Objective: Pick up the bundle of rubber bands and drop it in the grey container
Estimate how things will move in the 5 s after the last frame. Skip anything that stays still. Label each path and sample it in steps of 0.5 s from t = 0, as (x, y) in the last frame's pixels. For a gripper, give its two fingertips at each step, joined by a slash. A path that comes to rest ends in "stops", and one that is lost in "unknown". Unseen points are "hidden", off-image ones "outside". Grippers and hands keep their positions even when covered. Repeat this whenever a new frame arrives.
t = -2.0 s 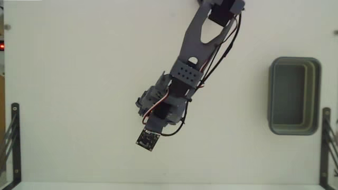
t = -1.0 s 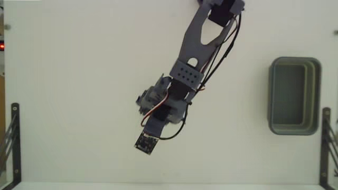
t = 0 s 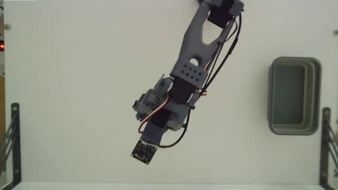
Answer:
multicolored rubber band bundle: hidden hidden hidden (172, 126) (203, 130) hidden hidden hidden hidden hidden hidden
gripper: (152, 131)/(161, 116) (152, 133)/(161, 117) (152, 133)/(161, 117) (168, 140)/(175, 123) (206, 146)/(208, 128) (247, 142)/(244, 124) (287, 128)/(278, 111) (309, 113)/(298, 98) (316, 110)/(304, 95) stops

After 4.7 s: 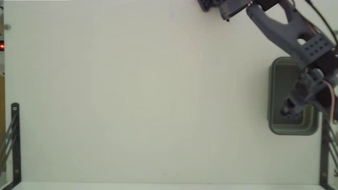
multicolored rubber band bundle: hidden hidden (288, 83) (292, 93) (293, 98) (293, 98) (293, 98) hidden hidden (293, 98) (293, 98)
gripper: (317, 110)/(304, 95) (317, 110)/(303, 93) (319, 108)/(285, 68) (319, 108)/(285, 68) (319, 108)/(285, 68) (319, 108)/(285, 68) (314, 107)/(281, 66) (295, 107)/(268, 63) (271, 102)/(252, 57) (250, 93)/(239, 48) (235, 85)/(230, 40)

